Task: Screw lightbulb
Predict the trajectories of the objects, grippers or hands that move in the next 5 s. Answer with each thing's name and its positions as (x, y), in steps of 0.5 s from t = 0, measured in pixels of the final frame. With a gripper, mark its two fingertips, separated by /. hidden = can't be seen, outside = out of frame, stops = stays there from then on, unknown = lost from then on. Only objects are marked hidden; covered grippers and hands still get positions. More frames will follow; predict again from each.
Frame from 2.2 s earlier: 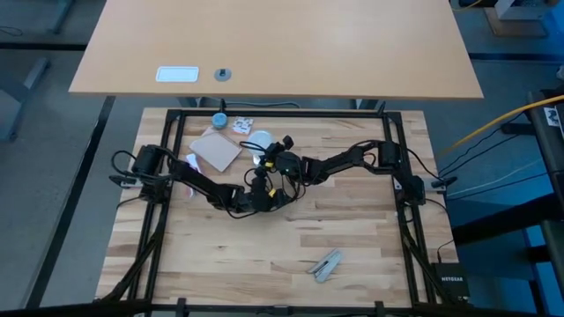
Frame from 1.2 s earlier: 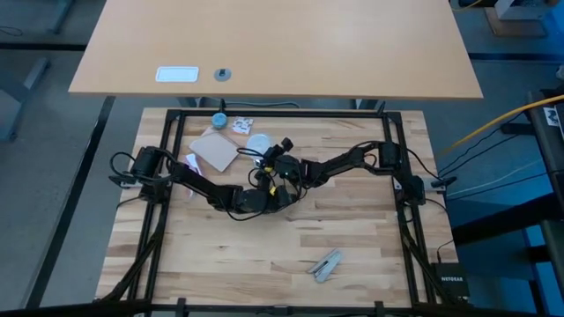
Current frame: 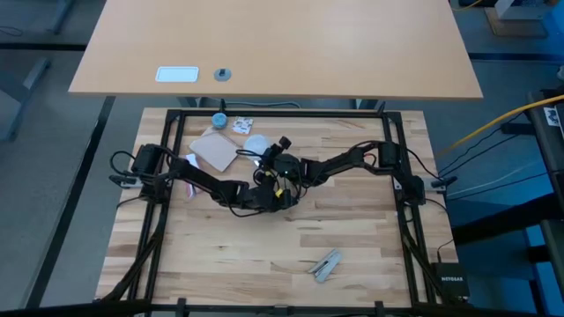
lamp with white globe bulb and silver base: (257, 151) (258, 150) (258, 149) (258, 151) (257, 153) (256, 154) (254, 157) (254, 158) (252, 163) (251, 165) (250, 169)
robot's left gripper: (290, 201)/(296, 199) (285, 198)/(292, 197) (279, 198)/(286, 199) (273, 204)/(280, 209) (278, 221)/(283, 228) (275, 236)/(278, 244) (281, 212)/(284, 222) (273, 210)/(274, 221) (267, 220)/(268, 232) (262, 204)/(262, 215) (258, 204)/(257, 212)
robot's right gripper: (255, 158)/(259, 150) (255, 157)/(259, 150) (254, 157)/(259, 150) (254, 158)/(259, 151) (253, 160)/(258, 152) (253, 161)/(257, 153) (249, 166)/(253, 158) (250, 167)/(253, 158) (247, 173)/(249, 164) (246, 174)/(248, 165) (245, 177)/(246, 168)

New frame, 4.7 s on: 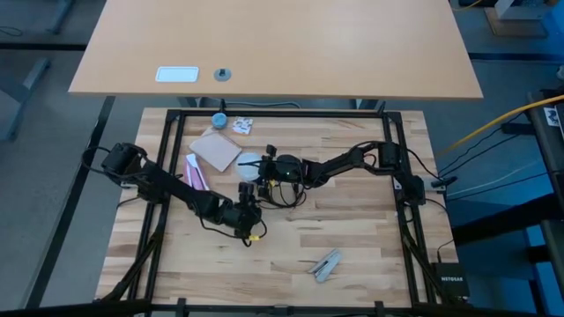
lamp with white globe bulb and silver base: (251, 166) (249, 171) (248, 174) (248, 175) (248, 175) (248, 176) (248, 177) (248, 177) (248, 180) (250, 185) (252, 190)
black power cord: (281, 195) (282, 197) (282, 198) (282, 199) (282, 198) (282, 197) (280, 198) (274, 203) (262, 210) (246, 215) (235, 214)
robot's left gripper: (261, 201)/(260, 212) (260, 206)/(259, 213) (249, 216)/(249, 224) (262, 211)/(263, 219) (264, 208)/(265, 215) (267, 205)/(268, 212) (266, 205)/(267, 211) (266, 211)/(266, 212) (254, 242)/(254, 243) (228, 246)/(228, 247) (210, 234)/(210, 234)
robot's right gripper: (245, 176)/(247, 167) (244, 179)/(246, 170) (243, 184)/(243, 174) (241, 183)/(241, 173) (241, 184)/(241, 174) (241, 184)/(241, 174) (241, 185)/(241, 176) (240, 184)/(240, 175) (240, 184)/(240, 175) (242, 190)/(240, 180) (246, 200)/(244, 191)

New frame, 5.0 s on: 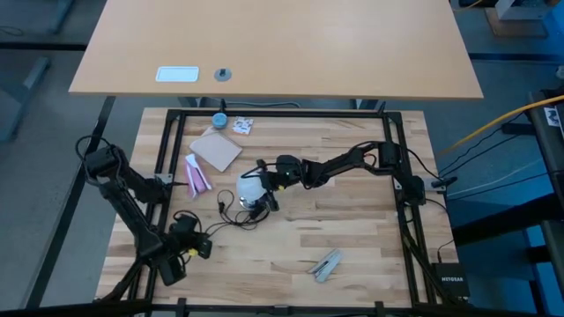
lamp with white globe bulb and silver base: (252, 190) (253, 192) (261, 208) (259, 206) (257, 204) (256, 202) (256, 202) (258, 205) (260, 210) (259, 208) (256, 204)
black power cord: (235, 214) (223, 210) (220, 196) (219, 201) stops
robot's left gripper: (210, 234)/(210, 234) (186, 219)/(186, 219) (190, 204)/(191, 204) (200, 207)/(204, 210) (191, 216)/(199, 223) (218, 242)/(222, 249) (241, 226)/(245, 233) (247, 212)/(251, 219) (245, 190)/(250, 196) (236, 200)/(241, 206) (254, 232)/(257, 239)
robot's right gripper: (246, 200)/(244, 191) (248, 202)/(245, 194) (260, 219)/(253, 212) (263, 221)/(255, 215) (255, 215)/(249, 207) (252, 211)/(247, 203) (253, 212)/(247, 204) (254, 213)/(248, 205) (258, 226)/(251, 219) (252, 219)/(246, 211) (248, 215)/(243, 207)

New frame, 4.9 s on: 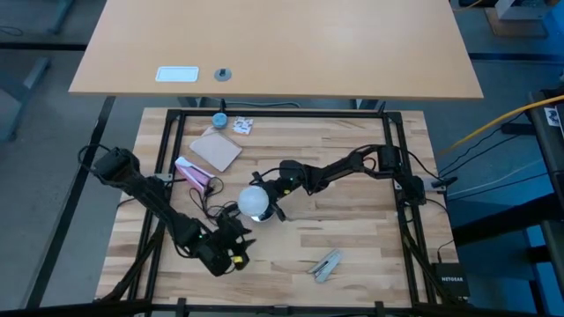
lamp with white globe bulb and silver base: (256, 203) (256, 204) (257, 205) (255, 200) (254, 194) (254, 193) (261, 198) (262, 200) (260, 194) (257, 188) (258, 186)
black power cord: (216, 203) (216, 203) (217, 203) (217, 204) (219, 205) (219, 204) (224, 193) (225, 188) (222, 190) stops
robot's left gripper: (252, 230)/(256, 238) (254, 220)/(259, 227) (244, 202)/(247, 205) (243, 217)/(244, 219) (243, 226)/(245, 229) (243, 203)/(251, 211) (239, 181)/(246, 187) (240, 172)/(245, 176) (235, 191)/(238, 195) (247, 215)/(250, 220) (246, 215)/(250, 218)
robot's right gripper: (248, 215)/(243, 206) (249, 217)/(244, 208) (251, 219)/(245, 211) (246, 212)/(241, 203) (245, 204)/(240, 194) (245, 204)/(241, 194) (253, 214)/(246, 205) (255, 217)/(248, 209) (252, 210)/(245, 201) (243, 195)/(240, 185) (247, 198)/(242, 189)

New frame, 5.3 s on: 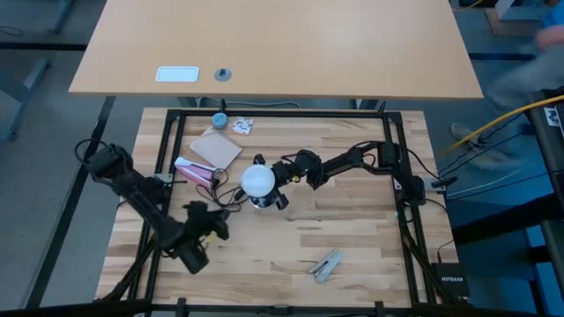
lamp with white globe bulb and silver base: (259, 186) (266, 175) (264, 180) (264, 179) (263, 179) (265, 183) (268, 193) (266, 190) (264, 186) (264, 184) (262, 180)
robot's left gripper: (228, 210)/(231, 211) (241, 206)/(243, 207) (253, 202)/(255, 201) (257, 203)/(259, 203) (264, 199)/(266, 199) (259, 199)/(261, 199) (254, 189)/(255, 188) (252, 190)/(254, 190) (260, 218)/(261, 218) (258, 211)/(260, 210) (254, 197)/(256, 197)
robot's right gripper: (248, 195)/(243, 185) (254, 184)/(250, 175) (252, 189)/(249, 179) (251, 186)/(248, 176) (250, 189)/(248, 179) (252, 194)/(248, 185) (256, 208)/(251, 199) (255, 204)/(250, 195) (250, 194)/(246, 185) stops

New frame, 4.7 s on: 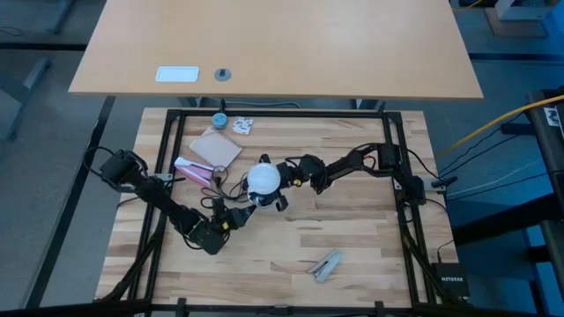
lamp with white globe bulb and silver base: (264, 183) (262, 178) (265, 191) (266, 195) (262, 189) (261, 185) (261, 185) (261, 189) stops
black power cord: (225, 186) (230, 180) (252, 175) (272, 170) (280, 168) (283, 167) (285, 172) (291, 184) (297, 195) stops
robot's left gripper: (256, 205)/(257, 205) (255, 190)/(257, 189) (249, 183)/(251, 183) (246, 182)/(249, 182) (246, 216)/(247, 217) (250, 215)/(252, 215) (249, 202)/(251, 202) (248, 180)/(250, 180) (247, 182)/(248, 183) (245, 225)/(246, 227) (246, 219)/(252, 222)
robot's right gripper: (249, 196)/(245, 186) (249, 197)/(245, 187) (256, 211)/(250, 202) (256, 213)/(250, 204) (248, 196)/(245, 186) (247, 194)/(244, 184) (249, 196)/(245, 186) stops

